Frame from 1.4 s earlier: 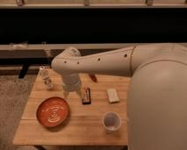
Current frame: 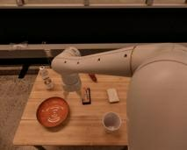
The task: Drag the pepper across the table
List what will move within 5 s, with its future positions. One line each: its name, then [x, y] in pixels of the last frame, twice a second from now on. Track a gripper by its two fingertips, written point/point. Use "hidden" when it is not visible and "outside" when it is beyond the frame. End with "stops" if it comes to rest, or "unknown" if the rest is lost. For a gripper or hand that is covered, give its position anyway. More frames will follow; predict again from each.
robot's right gripper: [63, 99]/[82, 97] [63, 99]/[82, 97] [63, 99]/[82, 97] [65, 95]/[83, 93] [74, 81]/[90, 79] [81, 73]/[96, 71] [84, 77]/[97, 75] [86, 79]/[98, 77] [87, 80]/[100, 78] [90, 80]/[96, 79] [91, 80]/[92, 80]

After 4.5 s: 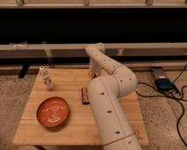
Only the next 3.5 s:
dark red pepper: [95, 77] [94, 76] [92, 81] [93, 86] [95, 91] [94, 98] [91, 106] [86, 112]
robot's right gripper: [90, 80]/[96, 79] [91, 80]/[92, 80] [89, 84]/[90, 84] [93, 90]/[94, 90] [92, 95]/[93, 95] [87, 104]/[97, 102] [81, 112]/[98, 106] [77, 116]/[95, 108]

